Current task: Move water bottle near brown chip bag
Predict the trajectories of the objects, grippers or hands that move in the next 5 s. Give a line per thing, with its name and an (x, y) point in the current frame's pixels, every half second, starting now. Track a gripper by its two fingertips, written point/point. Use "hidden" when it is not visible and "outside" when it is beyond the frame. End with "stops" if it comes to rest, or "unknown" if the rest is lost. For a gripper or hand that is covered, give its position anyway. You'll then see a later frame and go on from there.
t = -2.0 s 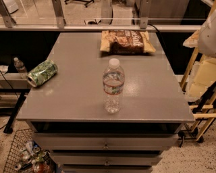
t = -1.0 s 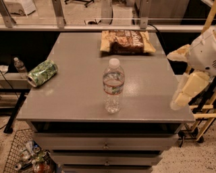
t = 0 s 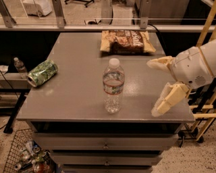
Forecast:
clear plastic water bottle: (113, 86) (113, 86) (113, 86) (113, 86) (113, 86) (113, 86) (113, 86) (113, 85) (112, 83) (110, 81) (118, 79)
white robot gripper with yellow fingers: (148, 63)/(154, 114) (140, 62)/(144, 113) (134, 60)/(137, 111) (132, 61)/(133, 114) (128, 63)/(129, 116) (122, 63)/(125, 114) (116, 62)/(120, 111) (114, 62)/(118, 108) (112, 65)/(113, 101) (109, 68)/(108, 94) (116, 68)/(114, 90)

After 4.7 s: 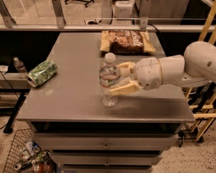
clear plastic water bottle: (110, 80) (122, 78) (134, 76) (142, 75) (143, 72) (147, 65) (151, 51) (151, 41) (148, 36) (145, 37) (142, 38)
white robot gripper with yellow fingers: (108, 69)/(106, 92) (120, 68)/(117, 89) (133, 66)/(129, 86) (142, 64)/(137, 83) (143, 62)/(137, 80) (146, 56)/(140, 72) (150, 45)/(142, 58) (151, 37)/(142, 47) (147, 32)/(138, 41) (144, 34)/(136, 42) (141, 34)/(134, 43)

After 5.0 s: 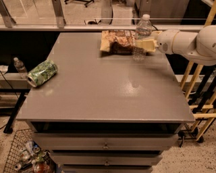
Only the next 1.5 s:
white robot gripper with yellow fingers: (141, 34)/(134, 43) (140, 35)/(133, 44) (140, 34)/(133, 43) (141, 28)/(130, 48)

